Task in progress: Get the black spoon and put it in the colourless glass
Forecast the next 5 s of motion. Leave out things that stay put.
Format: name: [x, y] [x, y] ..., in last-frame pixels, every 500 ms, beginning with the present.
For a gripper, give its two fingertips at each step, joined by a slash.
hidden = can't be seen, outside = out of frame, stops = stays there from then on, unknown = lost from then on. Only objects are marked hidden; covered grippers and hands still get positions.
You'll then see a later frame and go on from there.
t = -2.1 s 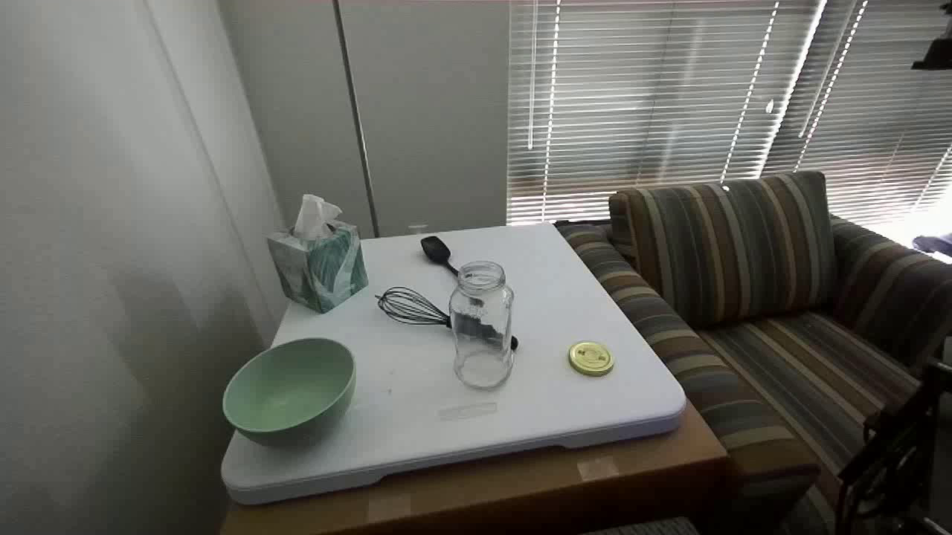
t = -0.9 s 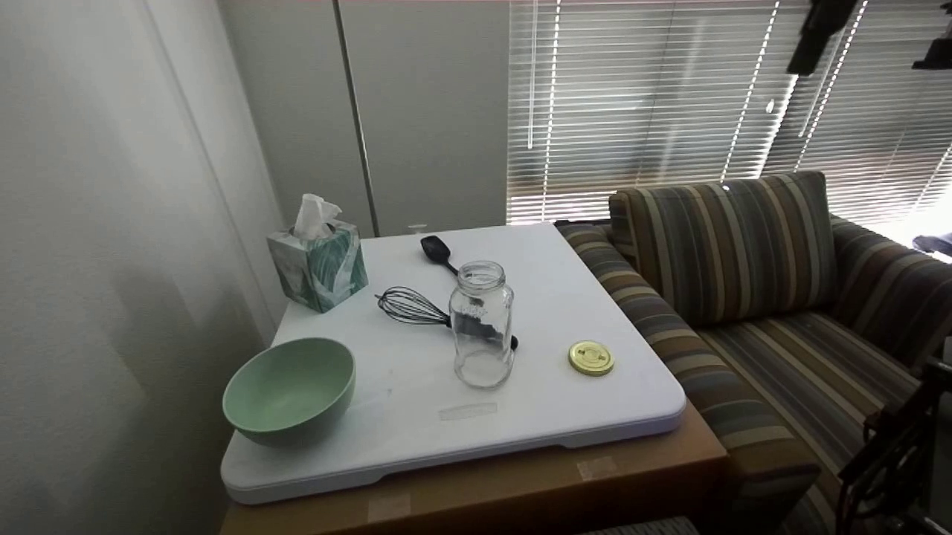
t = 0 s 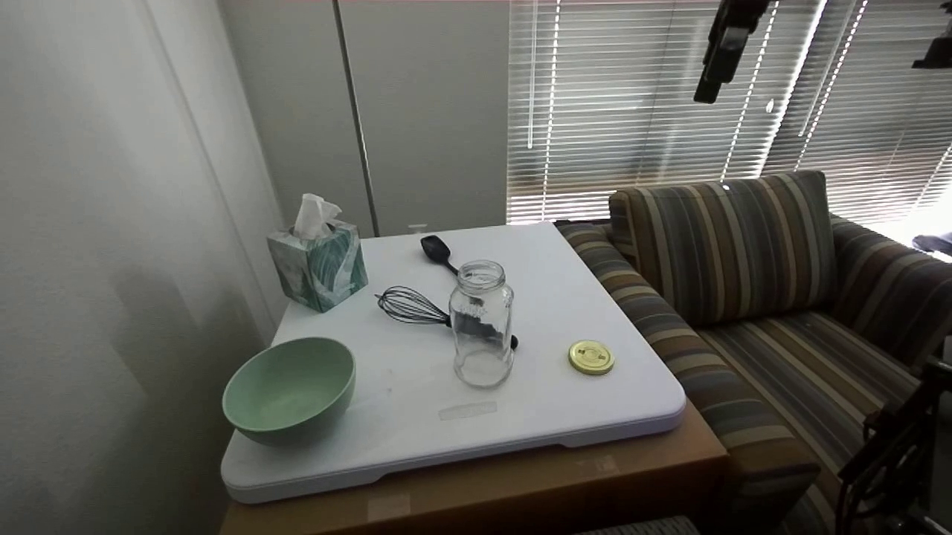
gripper: [701, 99]/[715, 81] [617, 115]/[610, 115] [560, 127]/[547, 122] [559, 140]/[547, 135] [547, 154]/[540, 150] [521, 160]/[514, 156] [496, 178]/[482, 186] [486, 207]/[470, 213] [493, 226]/[471, 231] [482, 244]/[455, 240] [476, 264]/[448, 256]

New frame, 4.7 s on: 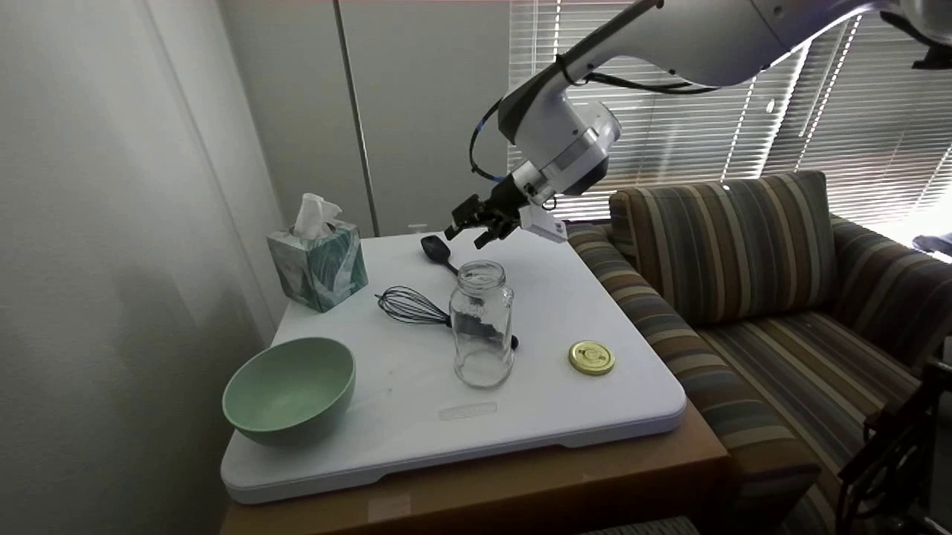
black spoon: [449, 266] [449, 266] [449, 266] [449, 266] [449, 266] [449, 266] [449, 266] [447, 265] [442, 257] [421, 220] [391, 167]
gripper: [477, 246]/[450, 240] [472, 271]/[445, 262] [459, 267]/[431, 257] [456, 259]/[429, 250] [462, 264]/[435, 260] [455, 266]/[438, 266] [455, 266]/[436, 275] [455, 266]/[450, 270] [454, 265]/[451, 268] [424, 224]/[420, 225] [394, 170]/[390, 171]

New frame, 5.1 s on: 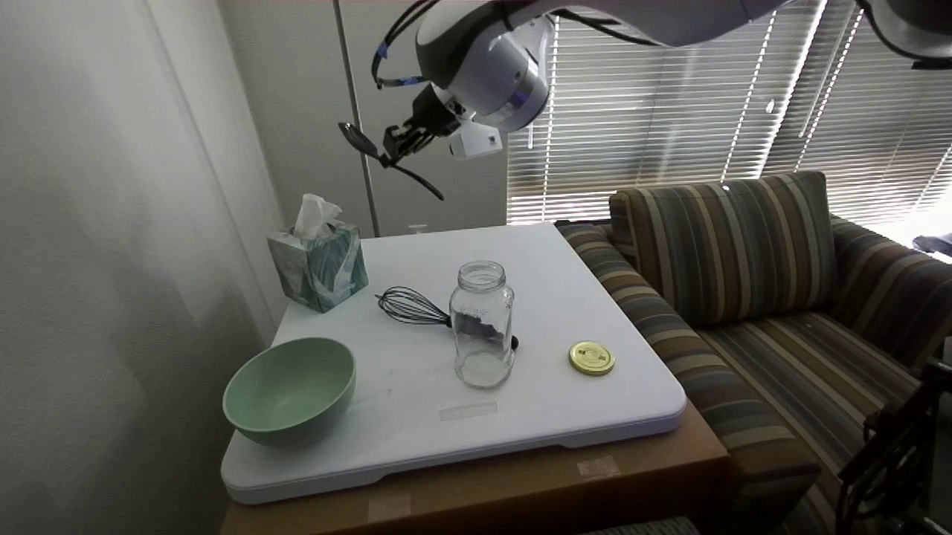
black spoon: [387, 160] [402, 169] [472, 205] [485, 209] [497, 212] [507, 215] [519, 213] [517, 204] [495, 195] [470, 184] [454, 177]
gripper: [390, 164]/[386, 165] [400, 172]/[396, 172] [468, 210]/[464, 210] [486, 213]/[482, 213] [486, 216]/[482, 216] [487, 218]/[484, 219] [525, 214]/[522, 217] [513, 201]/[509, 203] [494, 195]/[491, 197] [466, 177]/[464, 179] [447, 160]/[445, 161]

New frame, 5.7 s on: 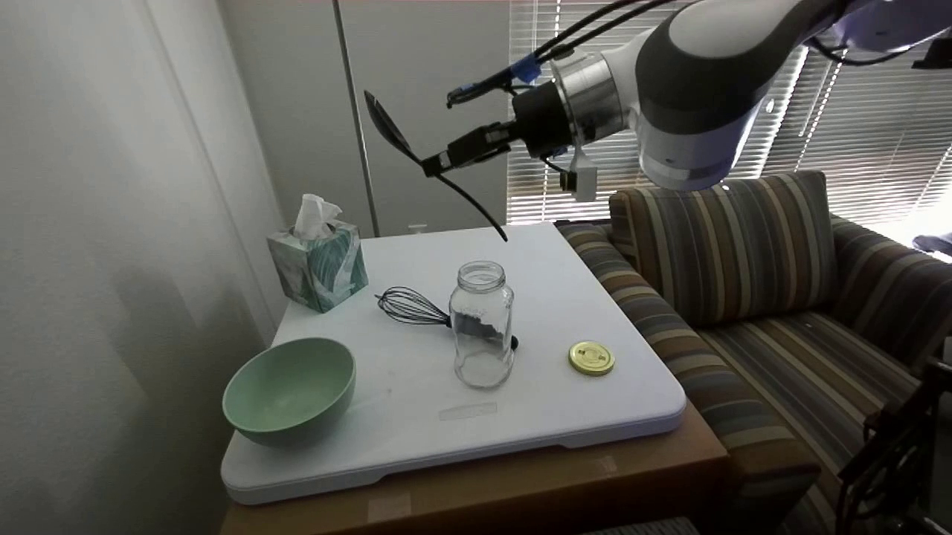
black spoon: [431, 166] [429, 207] [424, 190] [419, 145] [411, 139] [405, 141] [407, 172] [394, 184] [402, 202] [411, 221] [417, 234]
clear glass jar: [482, 325] [469, 330] [464, 331] [464, 331] [464, 331] [464, 331] [464, 331] [464, 331] [462, 327] stops
gripper: [427, 165]/[425, 166] [428, 211]/[426, 212] [421, 189]/[419, 190] [416, 141]/[414, 141] [406, 142]/[404, 140] [399, 138]/[397, 137] [408, 176]/[406, 176] [386, 185]/[383, 185] [388, 197]/[386, 198] [406, 225]/[403, 226] [412, 235]/[410, 237]

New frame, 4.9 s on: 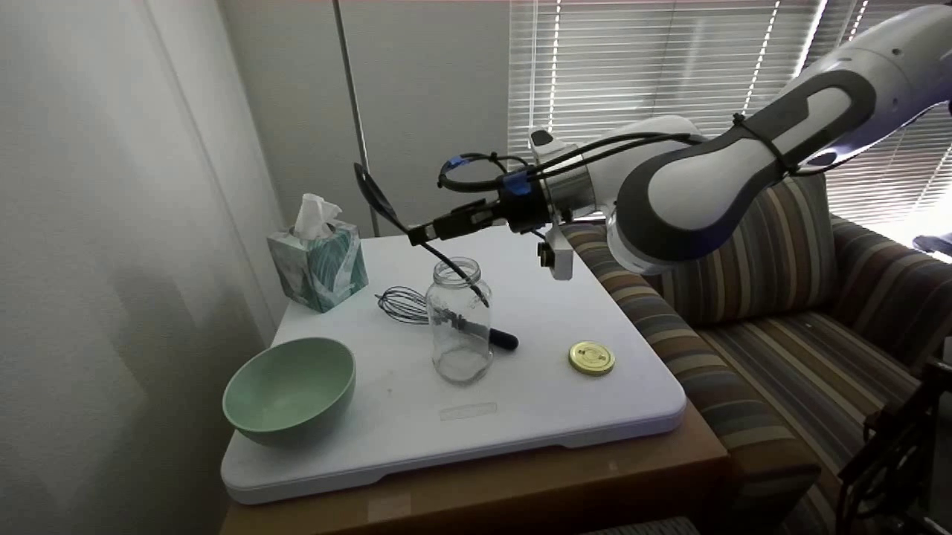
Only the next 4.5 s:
black spoon: [416, 235] [420, 232] [439, 220] [461, 252] [467, 272] stops
clear glass jar: [460, 321] [461, 319] [475, 312] stops
black wire whisk: [443, 318] [443, 318] [451, 309] [465, 302] stops
gripper: [412, 234]/[410, 236] [413, 235]/[412, 236] [435, 219]/[433, 220] [446, 217]/[441, 221] [452, 205]/[444, 214] [447, 194]/[439, 208] [435, 139]/[420, 154] [433, 116]/[404, 132] [497, 82]/[469, 99] [556, 78]/[533, 100]

